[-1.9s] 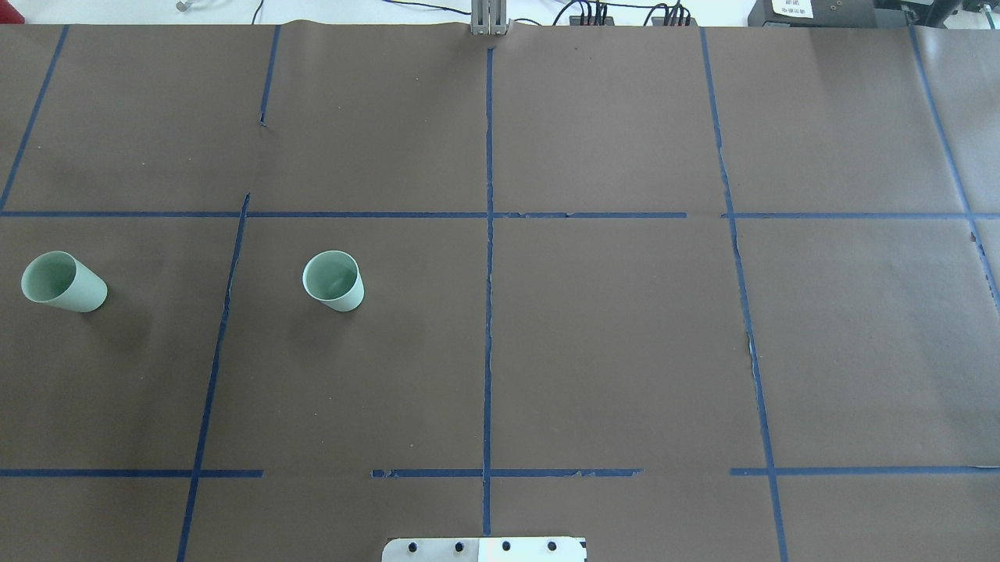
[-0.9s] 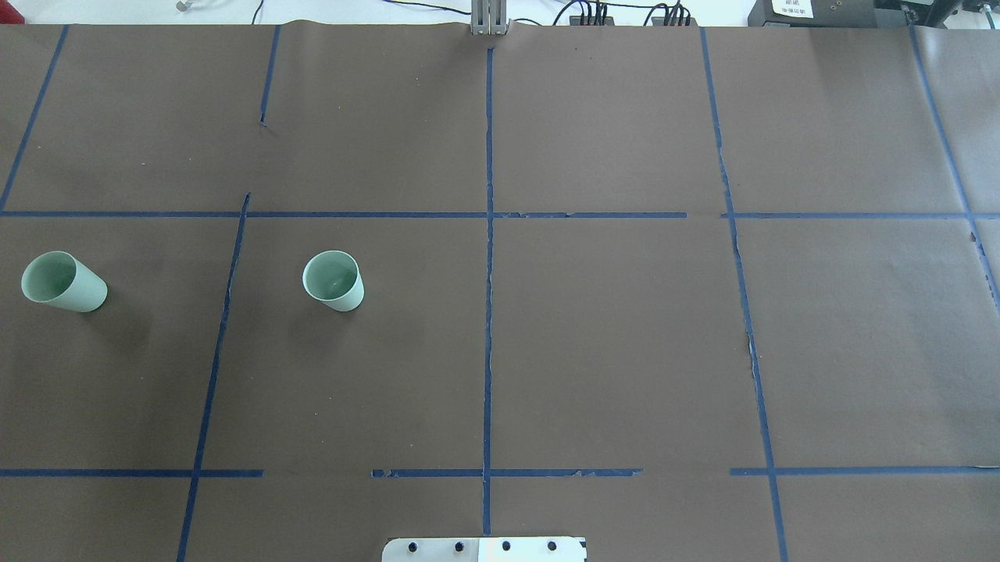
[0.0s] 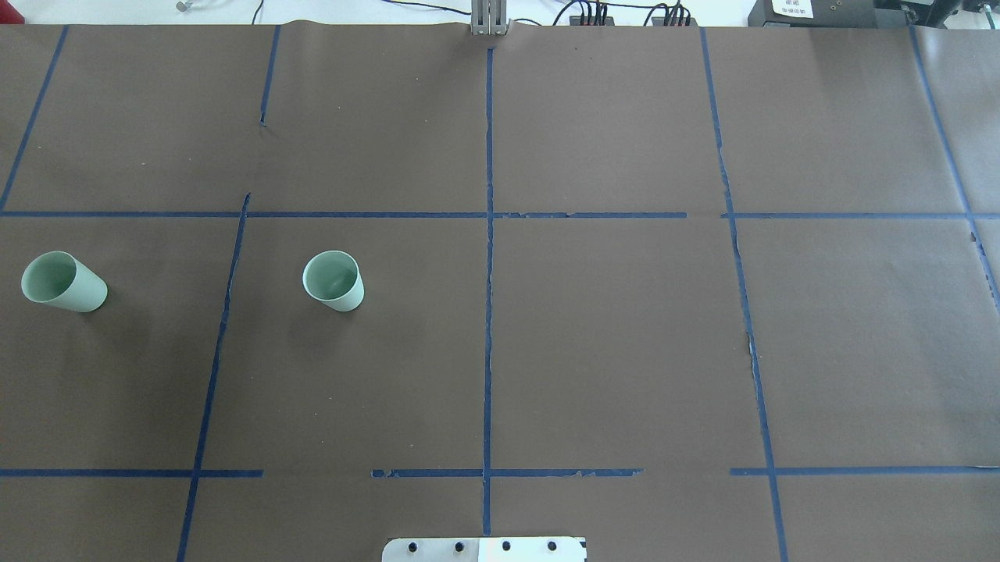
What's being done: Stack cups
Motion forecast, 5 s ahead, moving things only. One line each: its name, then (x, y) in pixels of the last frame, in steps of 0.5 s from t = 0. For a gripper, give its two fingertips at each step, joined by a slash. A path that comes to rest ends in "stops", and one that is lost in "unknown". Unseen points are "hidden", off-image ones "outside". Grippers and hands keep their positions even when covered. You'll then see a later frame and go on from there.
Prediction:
mint green cup: (64, 281) (64, 281) (64, 281) (65, 282) (69, 277) (73, 264) (111, 228) (236, 231) (297, 240) (310, 247) (315, 252)
robot's left gripper: outside outside/(31, 269) outside/(50, 281) (26, 289)/(56, 288) (48, 281)/(50, 281) (51, 268)/(53, 268) (84, 237)/(86, 236) (214, 241)/(216, 240) (281, 257)/(283, 256) (289, 263)/(291, 262) (292, 266)/(294, 265)

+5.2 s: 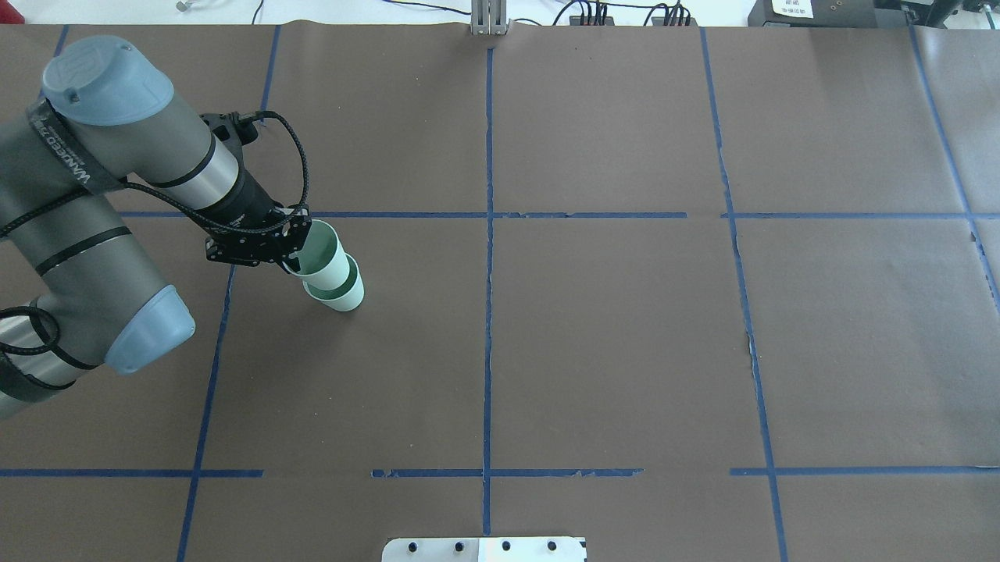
mint green cup: (317, 254) (330, 275) stops
robot's left gripper: (293, 268)/(295, 268) (275, 273)/(313, 261) (229, 237)/(292, 218) (84, 134)/(153, 130) outside outside outside stops

